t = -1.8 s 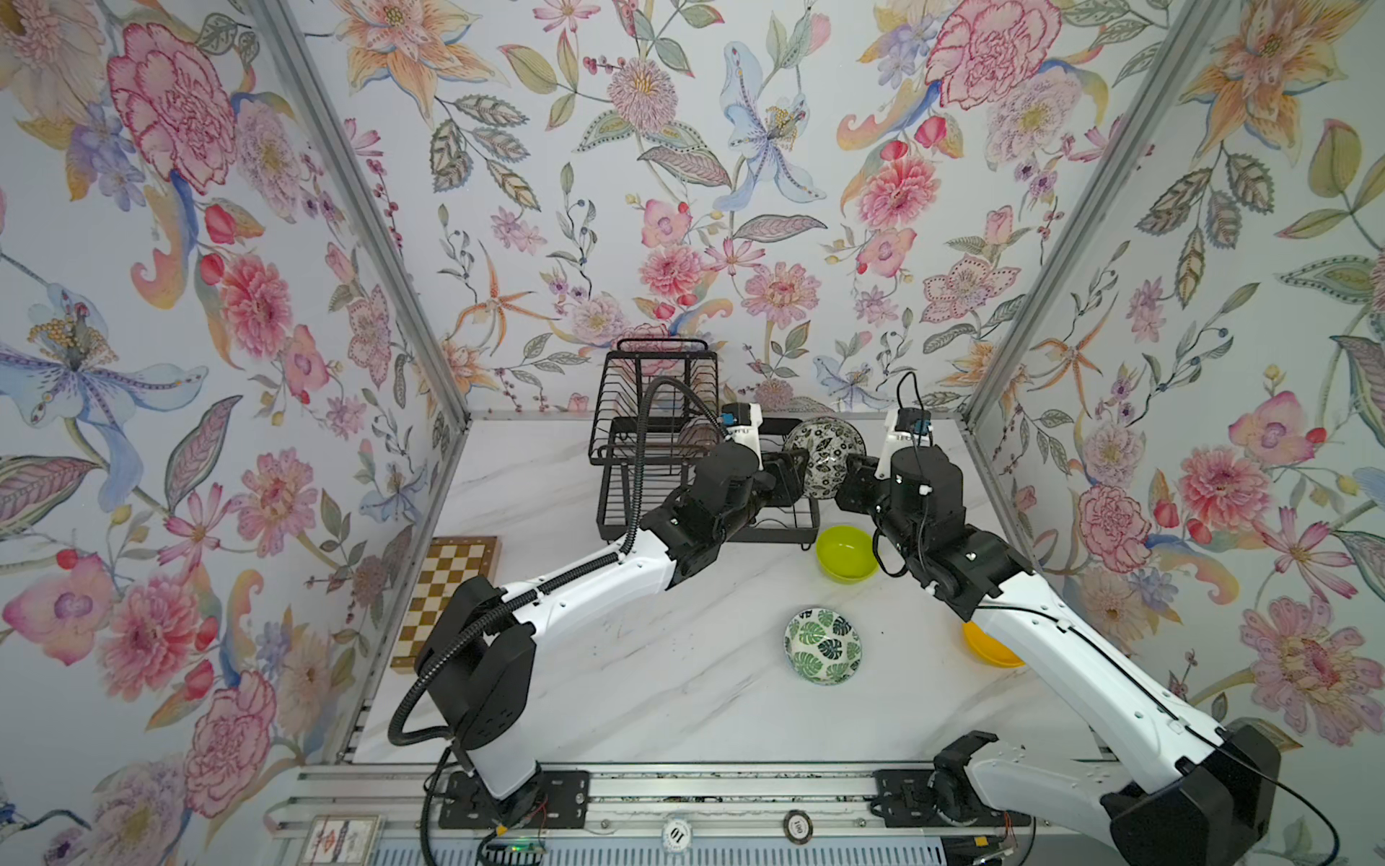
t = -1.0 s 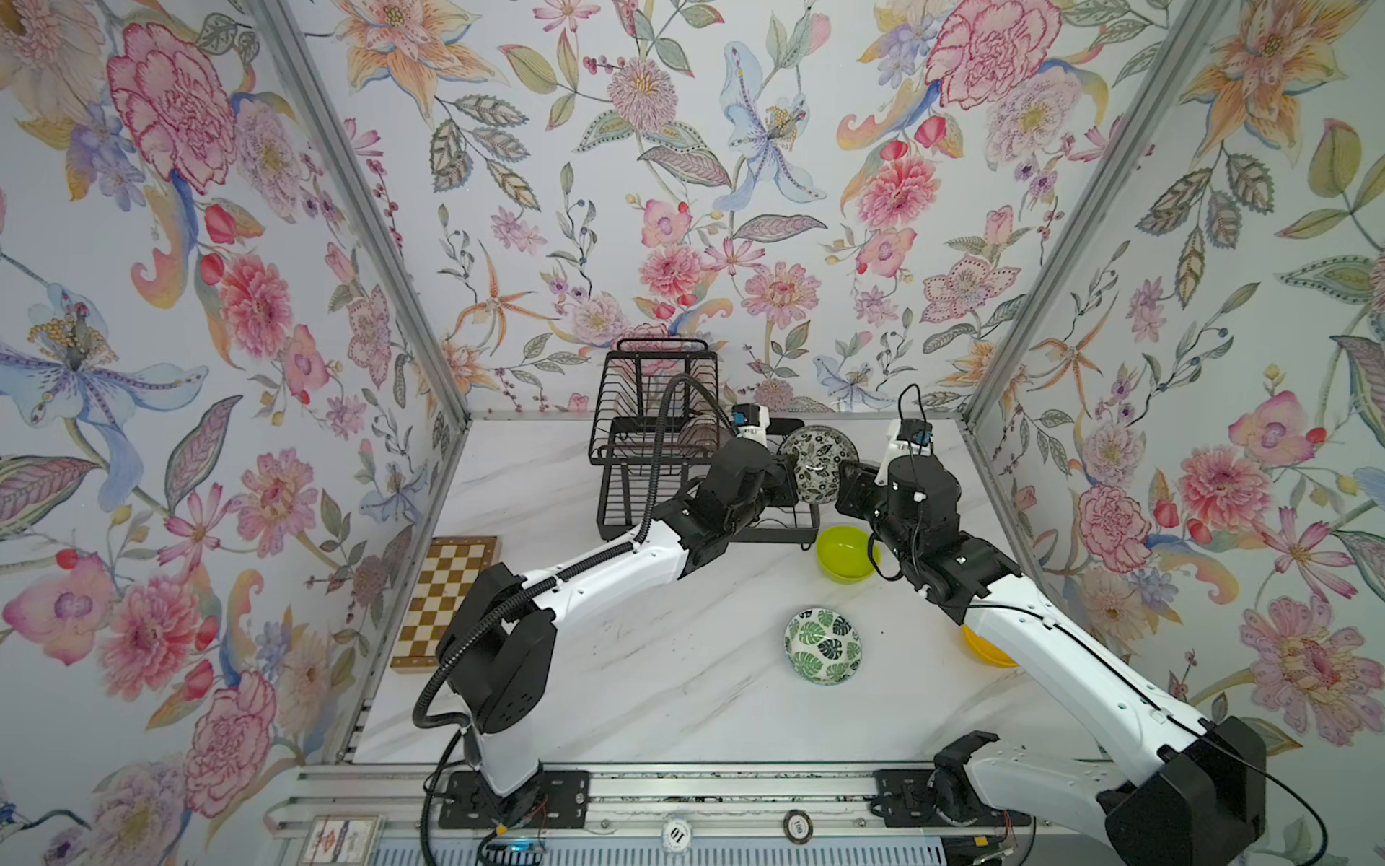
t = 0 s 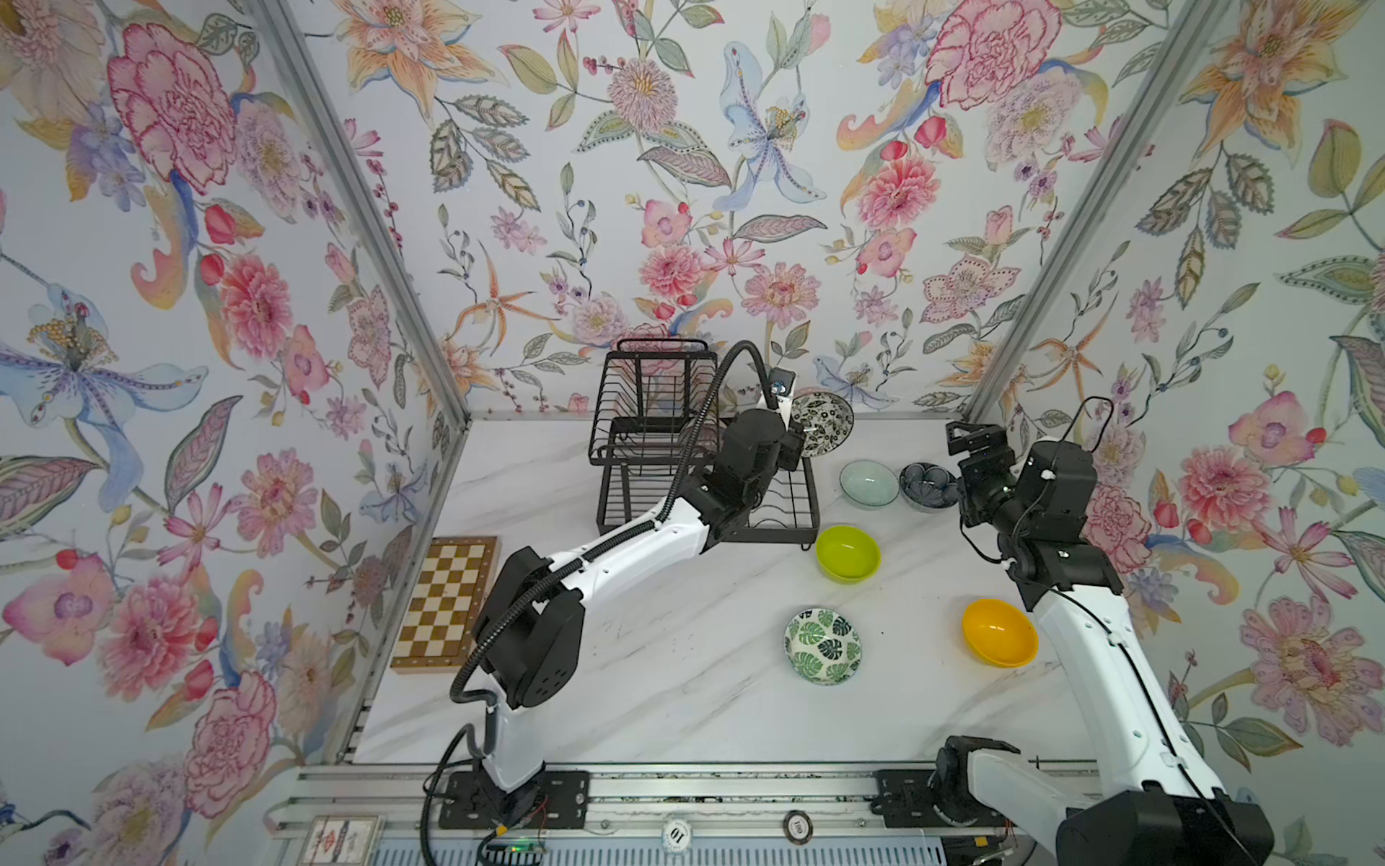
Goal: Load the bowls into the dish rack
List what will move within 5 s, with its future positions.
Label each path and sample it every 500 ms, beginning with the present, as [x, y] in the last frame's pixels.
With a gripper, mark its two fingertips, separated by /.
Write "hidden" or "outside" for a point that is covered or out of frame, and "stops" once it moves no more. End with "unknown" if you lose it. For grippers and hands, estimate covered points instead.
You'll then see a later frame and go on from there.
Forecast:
black-and-white patterned bowl with pink side: [818, 422] [827, 445] [836, 467] [838, 482] [845, 478] [854, 470] [863, 461] [848, 451] [817, 460] [776, 460] [748, 452]
robot's left gripper: [782, 405]/[789, 407] [794, 457]/[800, 459] [799, 457]/[805, 459] [796, 470]/[803, 473] [793, 464]/[800, 467] [786, 468]/[815, 478] [740, 468]/[802, 484] [696, 517]/[753, 535] [656, 541]/[710, 553] stops
robot's right gripper: [950, 425]/[958, 476] [918, 431]/[899, 483] [891, 432]/[863, 474] [862, 440]/[843, 467] [843, 451]/[837, 460] [852, 453]/[851, 455] [883, 437]/[882, 439] [864, 428]/[863, 429] [823, 444]/[823, 445] [776, 439]/[776, 440] [752, 431]/[751, 433]

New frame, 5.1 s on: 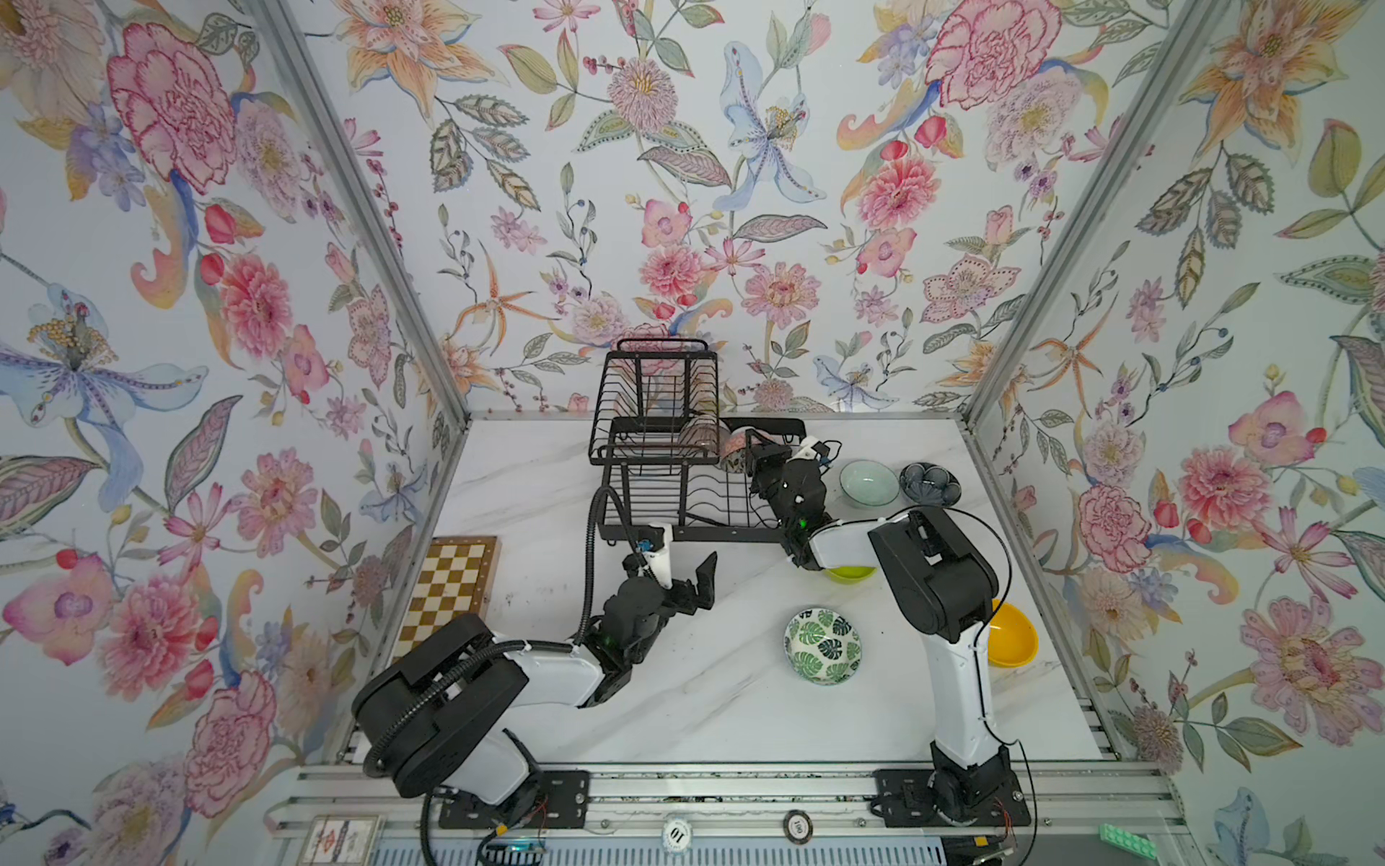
black-and-white patterned bowl with pink side: [742, 450] [724, 448] [716, 450] stops
robot's right gripper: [748, 430]/[747, 432] [732, 426]/[731, 428] [724, 431]/[723, 432] [724, 430]/[723, 431] [724, 431]/[723, 432] [721, 428]/[720, 429] [723, 429]/[722, 431] [722, 429]/[720, 430] [717, 430]/[715, 433] stops

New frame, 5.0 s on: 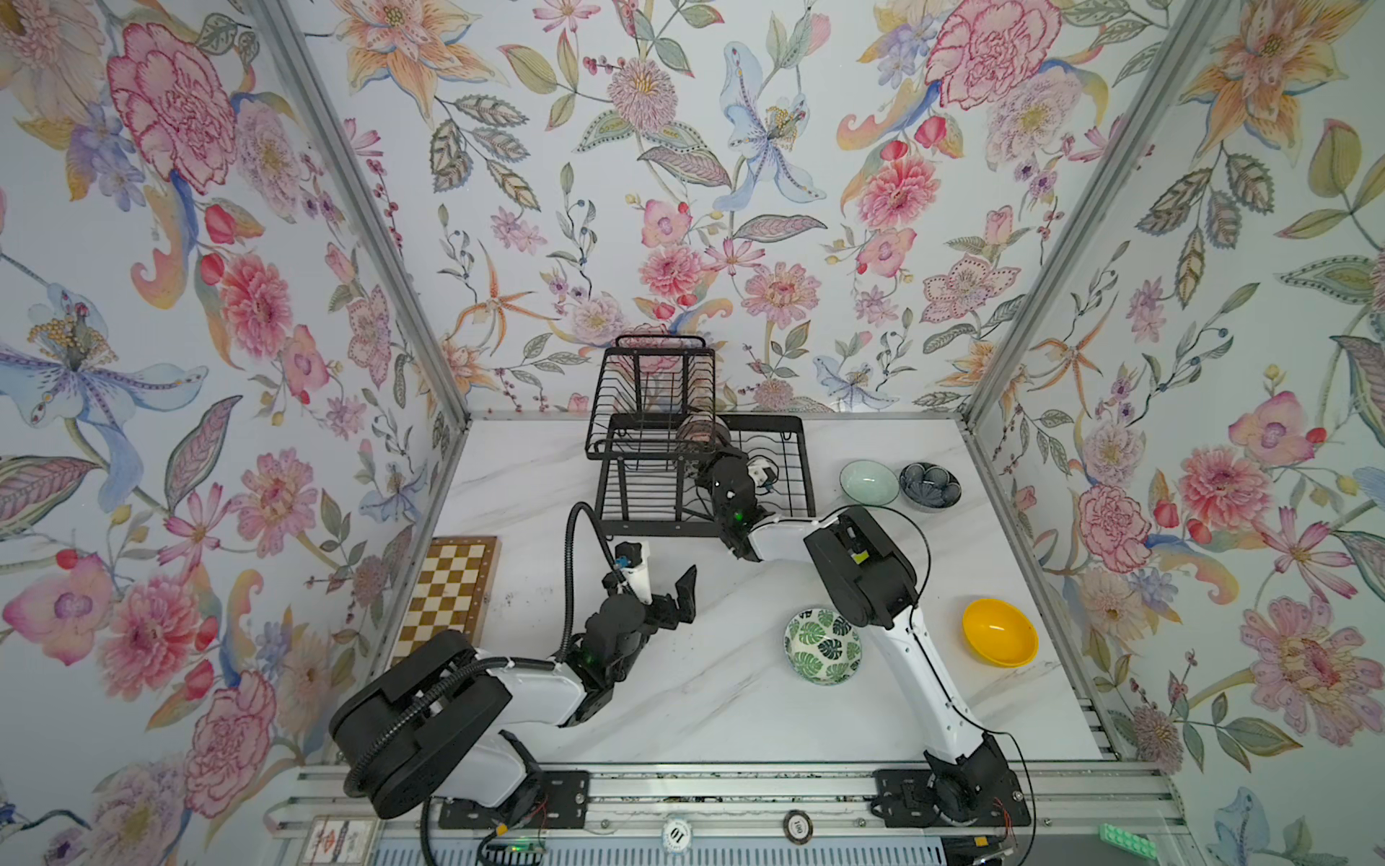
robot's left gripper: [642, 562]/[694, 569] [642, 562]/[694, 569] [642, 563]/[693, 569] [640, 562]/[692, 568] [639, 561]/[690, 567] [636, 561]/[688, 566] [633, 560]/[686, 565] [626, 559]/[679, 563] [636, 549]/[690, 555] [674, 541]/[729, 553] [678, 542]/[732, 554]
robot's right gripper: [714, 432]/[710, 437] [714, 433]/[710, 441] [715, 434]/[709, 447] [717, 438]/[709, 456] [716, 437]/[708, 461] [716, 429]/[706, 457] [725, 429]/[711, 468] [750, 421]/[739, 462] [804, 394]/[837, 429] [798, 466]/[831, 473] [801, 490]/[818, 490]

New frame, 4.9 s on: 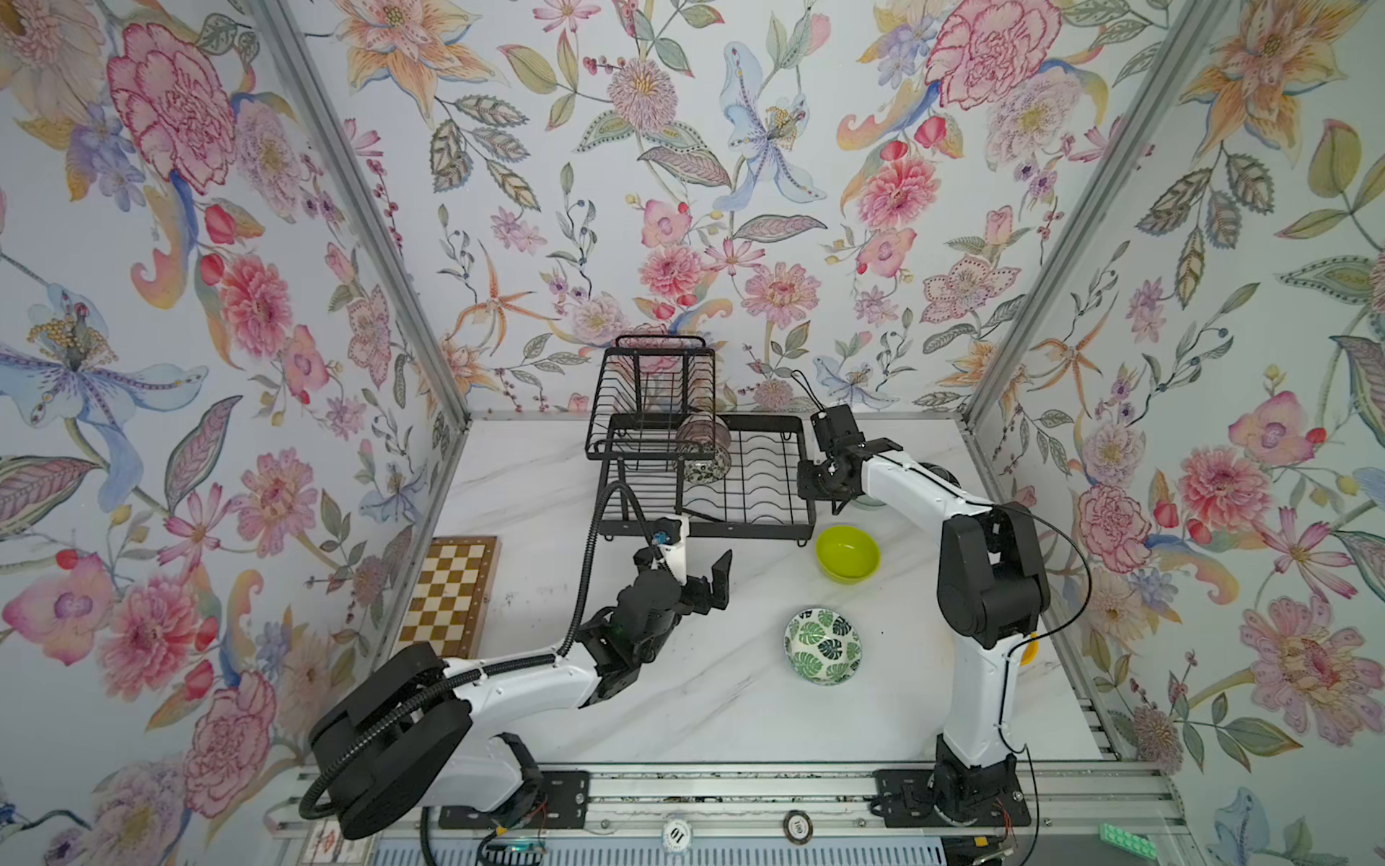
black-and-white patterned bowl with pink side: [703, 459] [703, 459] [690, 463] [673, 470] stops
green leaf-patterned bowl: [822, 645] [822, 645] [822, 645] [822, 645] [822, 645] [822, 645] [822, 645] [821, 645] [813, 616] [801, 564] [791, 502]
black wire dish rack: [697, 450] [697, 450] [686, 455] [671, 463] stops
dusty pink bowl: [701, 435] [701, 435] [686, 439] [667, 448] stops
robot's left gripper: [677, 543]/[731, 555] [677, 544]/[732, 556] [664, 548]/[719, 560] [659, 550]/[715, 561] [669, 555]/[725, 569] [692, 553]/[749, 572] [723, 574]/[778, 598] [726, 580]/[780, 604] [720, 583]/[775, 605] [717, 550]/[774, 568] [735, 504]/[771, 506]
robot's right gripper: [802, 487]/[820, 488] [806, 491]/[808, 491] [795, 486]/[797, 486] [770, 493]/[782, 490] [777, 465]/[827, 465] [817, 493]/[870, 504] [829, 602]/[874, 615] [834, 639]/[857, 646] [834, 625]/[838, 626] [826, 569]/[829, 570] [811, 500]/[814, 501]

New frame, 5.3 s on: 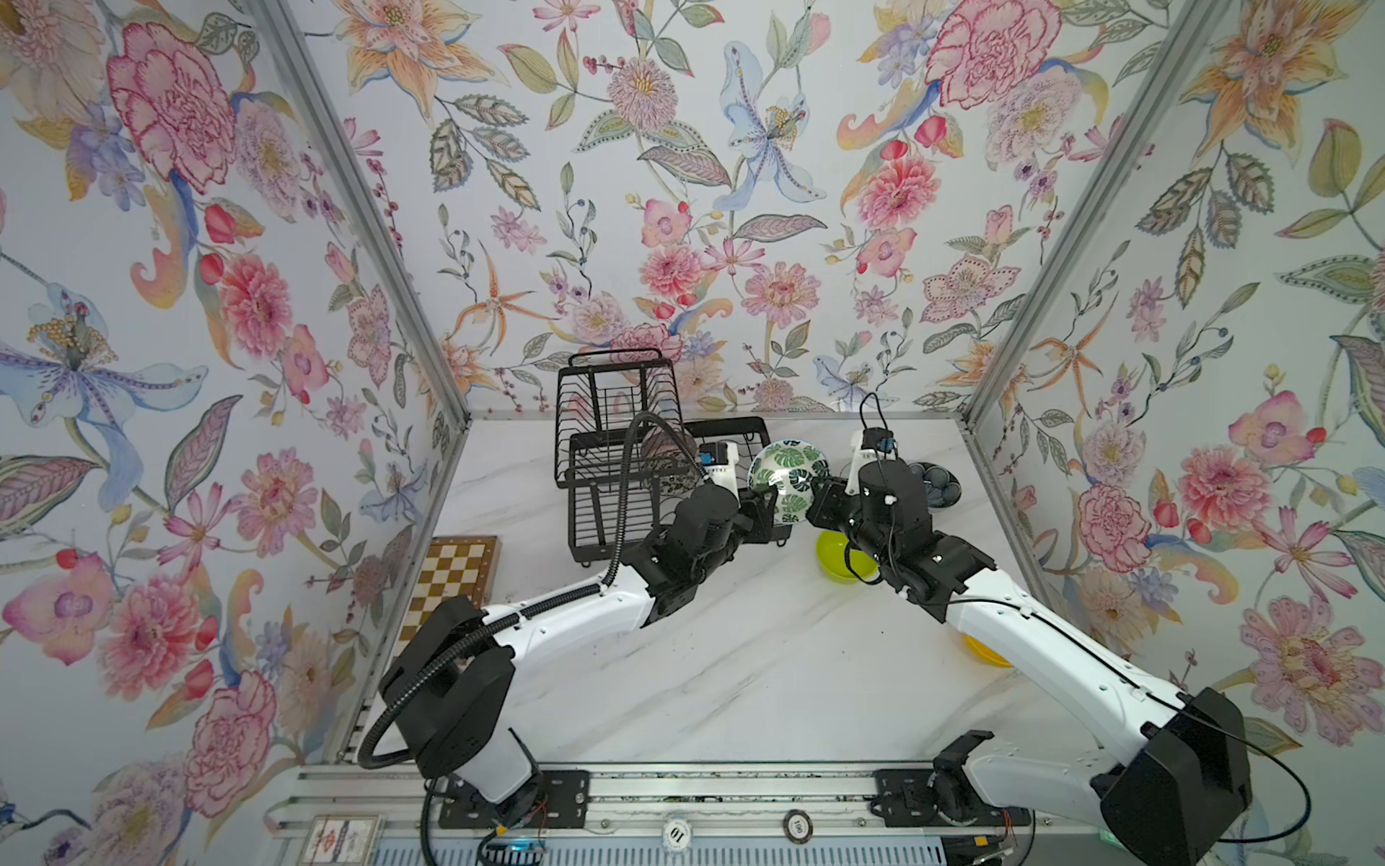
green leaf-patterned bowl: [790, 478] [792, 481] [805, 471] [817, 461] [832, 454] [829, 451] [821, 446] [818, 433] [813, 423] [777, 449] [732, 469]
robot's left gripper: [757, 490]/[775, 490] [765, 480]/[769, 480] [777, 446]/[781, 446] [787, 434]/[791, 436] [798, 437]/[802, 438] [789, 440]/[793, 442] [786, 437]/[790, 439] [771, 432]/[805, 440] [737, 438]/[800, 452] [676, 506]/[733, 520] [623, 548]/[676, 551]
robot's right gripper: [813, 480]/[816, 481] [810, 466]/[829, 472] [874, 432]/[904, 466] [917, 432]/[909, 481] [866, 425]/[840, 465] [857, 426]/[842, 444] [837, 422]/[834, 425] [846, 410]/[843, 412] [848, 405]/[846, 407] [797, 434]/[796, 436] [741, 456]/[740, 458]

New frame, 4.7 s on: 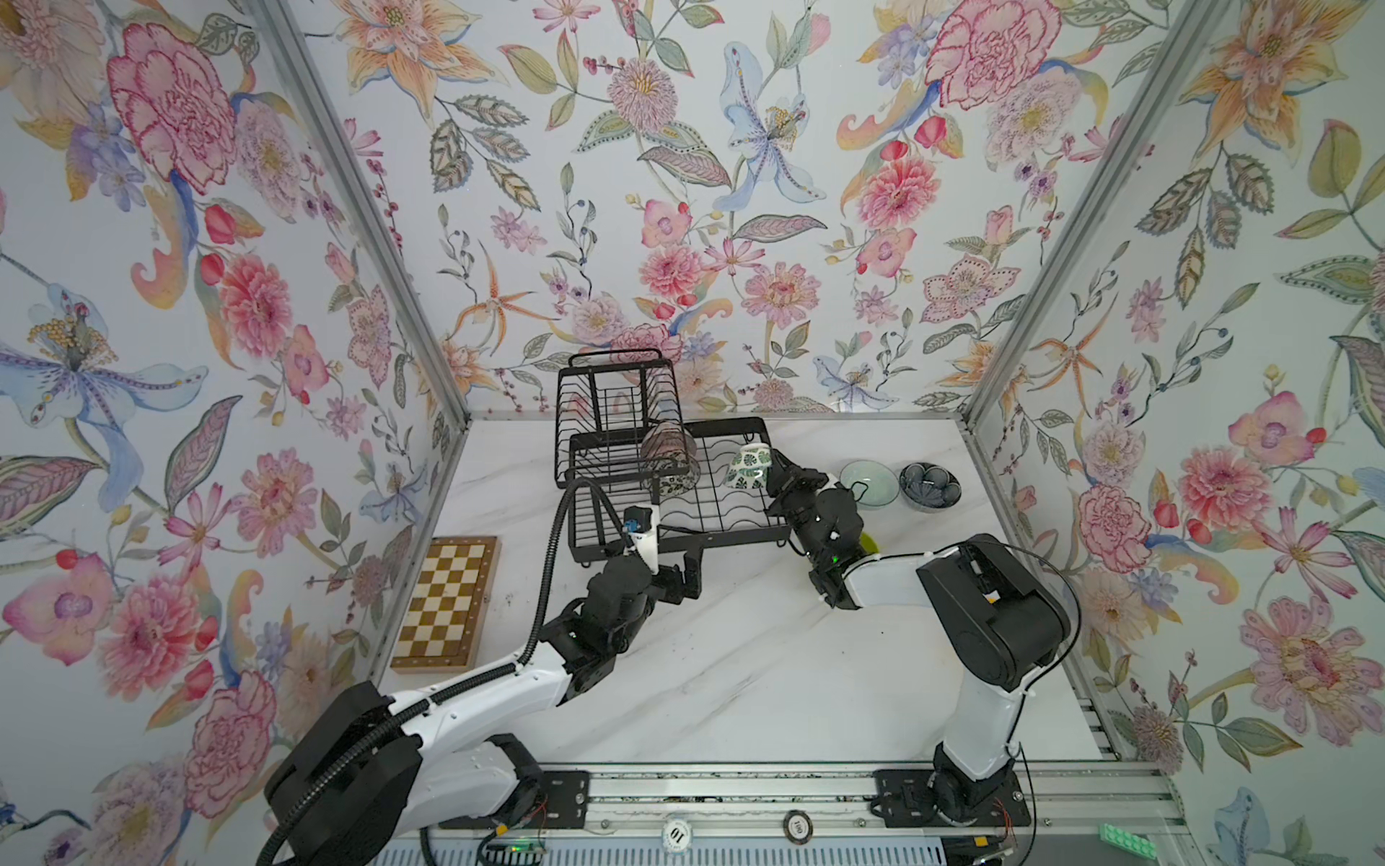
green leaf-patterned bowl: [755, 465] [716, 472] [703, 479] [689, 486] [678, 488] [672, 491] stops
robot's left gripper: [646, 535]/[701, 544] [616, 554]/[668, 554] [601, 562]/[650, 555] [596, 564]/[645, 555] [600, 566]/[648, 557] [596, 568]/[644, 558] stops
robot's right gripper: [771, 450]/[770, 452] [734, 455]/[733, 457] [724, 459]/[722, 461] [705, 465]/[704, 467] [694, 466]/[693, 468] [680, 464]/[679, 466] [679, 466]/[678, 468] [682, 472]/[681, 474] [683, 473]/[681, 479] stops

